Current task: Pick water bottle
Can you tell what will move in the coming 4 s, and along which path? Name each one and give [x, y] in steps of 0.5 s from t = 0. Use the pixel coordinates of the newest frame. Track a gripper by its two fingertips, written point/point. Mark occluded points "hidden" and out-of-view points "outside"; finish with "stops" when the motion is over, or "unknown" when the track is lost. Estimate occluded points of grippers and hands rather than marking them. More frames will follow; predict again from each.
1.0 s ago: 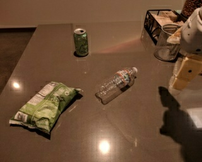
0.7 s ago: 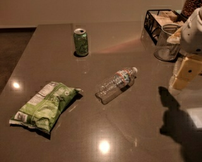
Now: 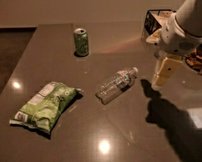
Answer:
clear plastic water bottle: [116, 82] [116, 82] [116, 82] [116, 82] [116, 82] [116, 82] [115, 82] [118, 74] [121, 65]
robot gripper: [146, 40]/[155, 89] [126, 45]/[141, 89] [111, 53]/[134, 95] [103, 61]/[130, 101] [101, 68]/[130, 105] [102, 71]/[125, 102] [107, 76]/[119, 95] [111, 67]/[120, 84] [113, 56]/[121, 75]

